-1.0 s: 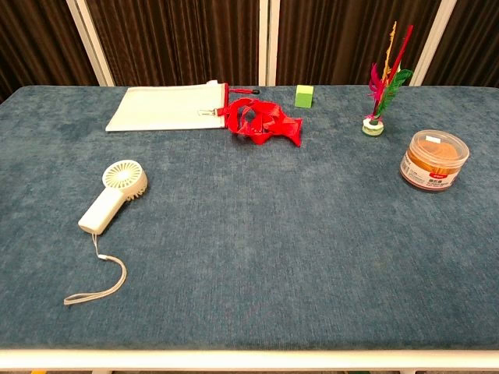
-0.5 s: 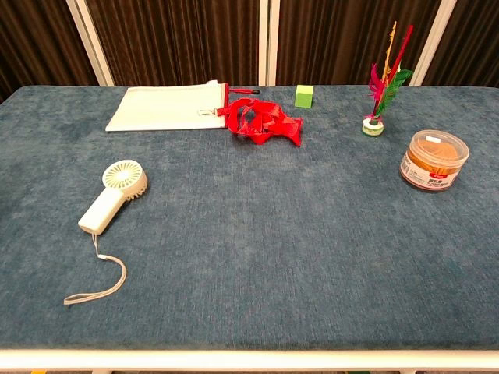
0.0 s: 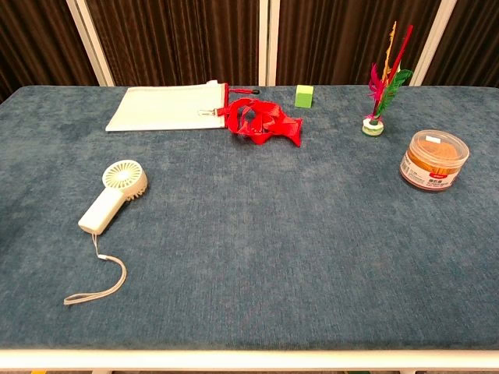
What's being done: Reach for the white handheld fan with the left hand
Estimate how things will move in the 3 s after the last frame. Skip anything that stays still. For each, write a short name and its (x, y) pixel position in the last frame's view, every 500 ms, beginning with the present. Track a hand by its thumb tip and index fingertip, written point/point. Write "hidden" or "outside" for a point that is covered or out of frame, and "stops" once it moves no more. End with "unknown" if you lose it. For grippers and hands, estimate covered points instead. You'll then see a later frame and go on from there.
left robot hand: outside (15, 226)/(59, 185) (61, 227)/(99, 191) (71, 220)/(107, 186) (74, 221)/(109, 189) (75, 224)/(111, 192) (66, 200)/(100, 165)

